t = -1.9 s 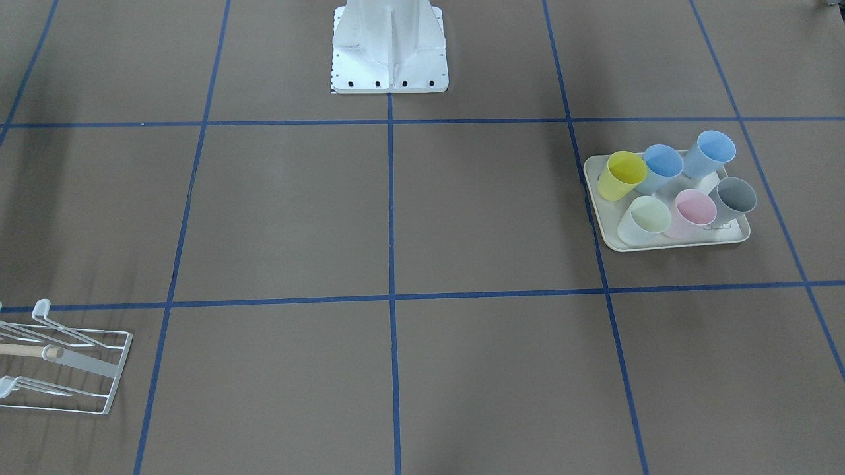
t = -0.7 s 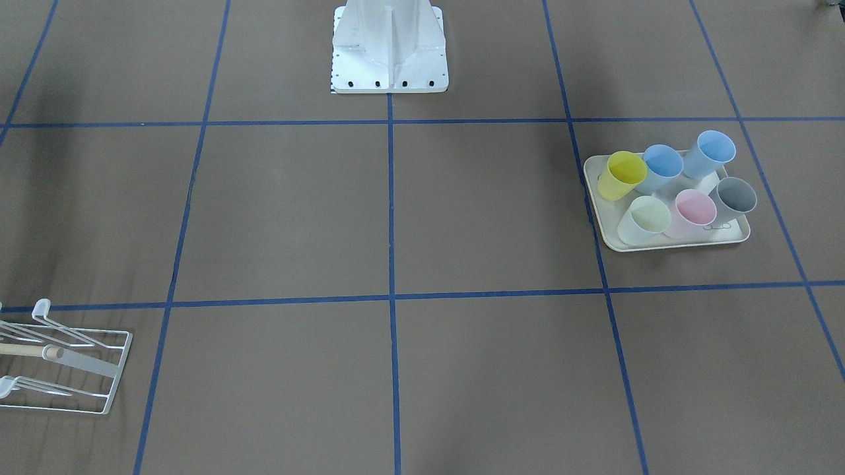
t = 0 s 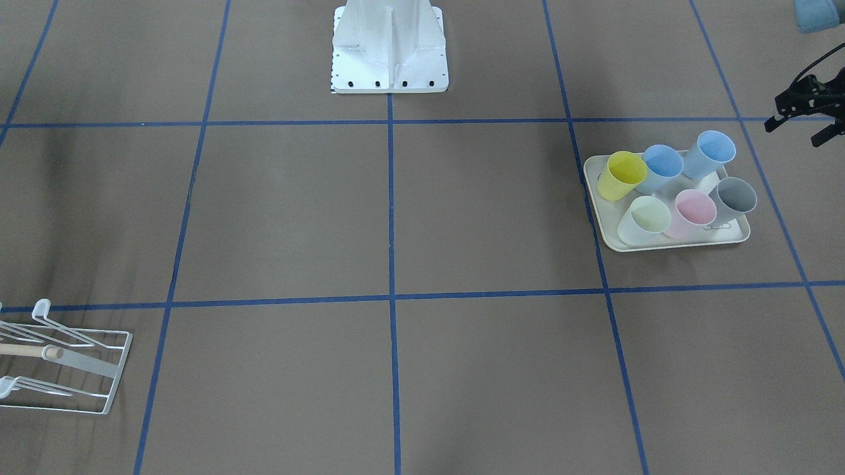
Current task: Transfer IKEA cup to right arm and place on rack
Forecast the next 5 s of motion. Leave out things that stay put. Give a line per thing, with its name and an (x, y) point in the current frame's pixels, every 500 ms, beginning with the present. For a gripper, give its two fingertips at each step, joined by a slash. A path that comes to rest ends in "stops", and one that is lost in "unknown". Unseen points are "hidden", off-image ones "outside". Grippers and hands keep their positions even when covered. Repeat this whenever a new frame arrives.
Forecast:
light blue cup: (709, 154) (709, 154) (709, 154) (709, 154) (709, 154) (709, 154) (708, 152) (698, 138) (689, 124) (676, 112) (659, 106)
robot's left gripper: (817, 142)/(774, 126) (794, 148)/(749, 140) (780, 156)/(735, 152) (765, 158)/(721, 154) (762, 156)/(719, 151) (760, 150)/(719, 145) (746, 150)/(722, 147) (726, 145)/(725, 145) (709, 123)/(708, 122) (708, 104)/(708, 103) (686, 108)/(685, 108)
robot's right gripper: outside (1, 179)/outside (2, 179)/outside (2, 179)/outside (2, 179)/outside (3, 179)/outside (4, 180)/outside (4, 179)/outside (9, 180)/outside (17, 179)/outside (64, 182)/(8, 214)

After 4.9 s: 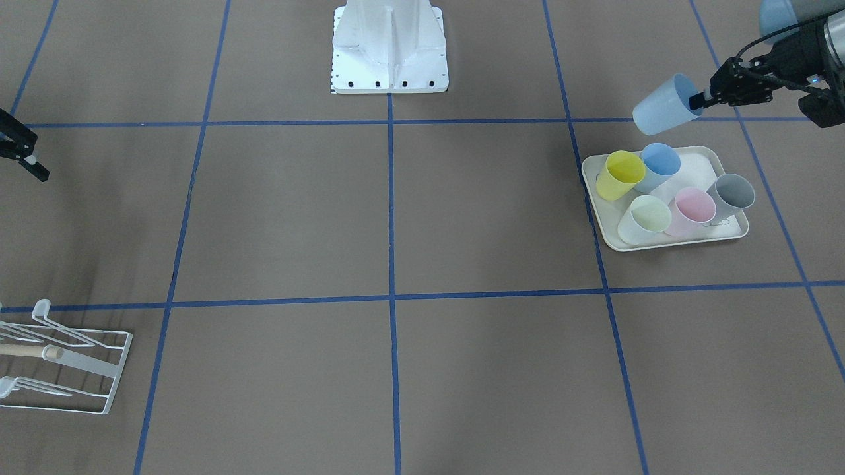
light blue cup: (667, 104) (638, 111) (609, 118) (577, 121) (535, 108) (494, 95) (463, 86) (446, 85) (430, 84) (424, 83) (416, 92)
robot's left gripper: (694, 104)/(693, 104) (663, 116)/(662, 116) (640, 129)/(639, 129) (602, 119)/(601, 119) (573, 110)/(572, 110) (528, 95)/(527, 95) (488, 85)/(487, 84) (468, 78)/(467, 78) (455, 80)/(454, 80) stops
robot's right gripper: (47, 180)/outside (136, 179)/(85, 220) (232, 170)/(191, 222) (315, 138)/(282, 189) (406, 95)/(377, 142) (433, 84)/(403, 126) (434, 83)/(404, 125) (434, 83)/(404, 123) (433, 83)/(403, 123) (433, 88)/(407, 123) (428, 96)/(406, 125)

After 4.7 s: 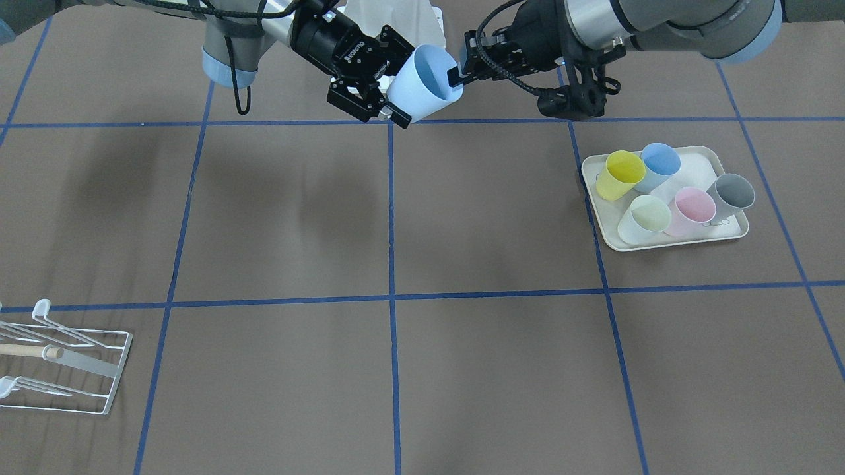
light blue cup: (424, 83) (410, 99) (396, 114) (382, 130) (314, 157) (242, 186) (170, 214) hidden hidden hidden hidden
robot's left gripper: (451, 80)/(450, 79) (453, 78)/(449, 77) (478, 81)/(438, 70) (488, 93)/(443, 81) (497, 141)/(455, 135) (528, 183)/(486, 179) (553, 193)/(505, 191) (563, 184)/(511, 182) stops
robot's right gripper: (431, 93)/(409, 122) (424, 100)/(403, 128) (415, 108)/(394, 136) (382, 140)/(357, 164) (343, 158)/(313, 178) (279, 189)/(240, 206) (173, 207)/(128, 222) (30, 221)/outside outside outside outside

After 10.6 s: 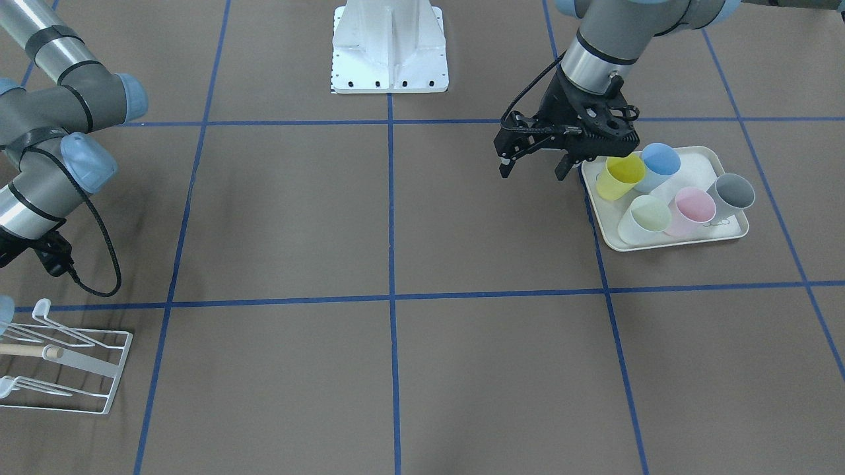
robot's left gripper: (555, 177)/(504, 173) (555, 177)/(504, 173) (555, 176)/(504, 173) (560, 174)/(508, 171) (607, 186)/(552, 180) (685, 172)/(626, 163) (738, 169)/(681, 158) (801, 189)/(749, 176) (786, 202)/(744, 193) stops
robot's right gripper: outside outside outside outside (68, 268)/outside (162, 253)/(88, 272) (217, 234)/(148, 255) (258, 218)/(193, 240) (264, 217)/(200, 238) stops

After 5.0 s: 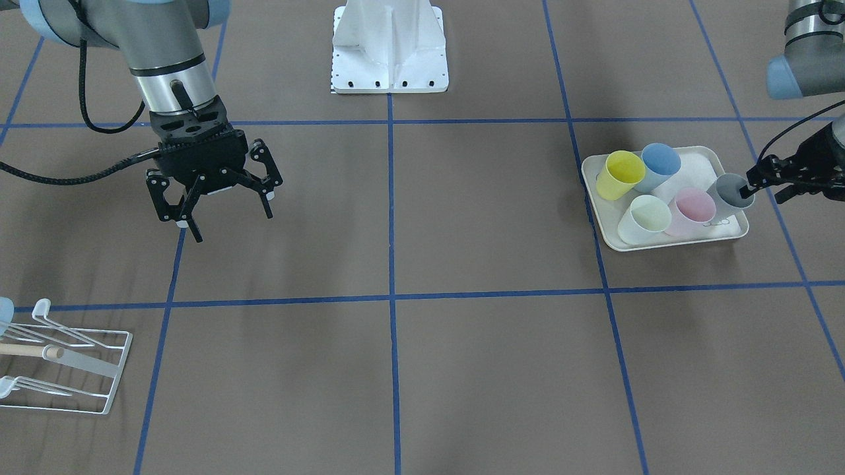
grey cup: (729, 198) (727, 197) (726, 197) (729, 191) (736, 179) (744, 168) (696, 170) (575, 189) (490, 178) (417, 158) (363, 142)
robot's left gripper: (781, 199)/(743, 193) (761, 200)/(733, 195) (745, 199)/(740, 198) (740, 196)/(739, 196) (753, 188)/(752, 187) (775, 168)/(774, 168) (764, 165)/(763, 165) (629, 191)/(627, 191) (507, 171)/(506, 171) (435, 147)/(434, 147) (387, 134)/(386, 135)
robot's right gripper: (267, 216)/(204, 238) (267, 217)/(204, 238) (267, 217)/(204, 239) (268, 217)/(205, 238) (271, 215)/(209, 237) (274, 214)/(213, 236) (280, 215)/(220, 239) (288, 218)/(233, 249) (278, 209)/(227, 243) (264, 196)/(216, 232) (275, 178)/(229, 215)

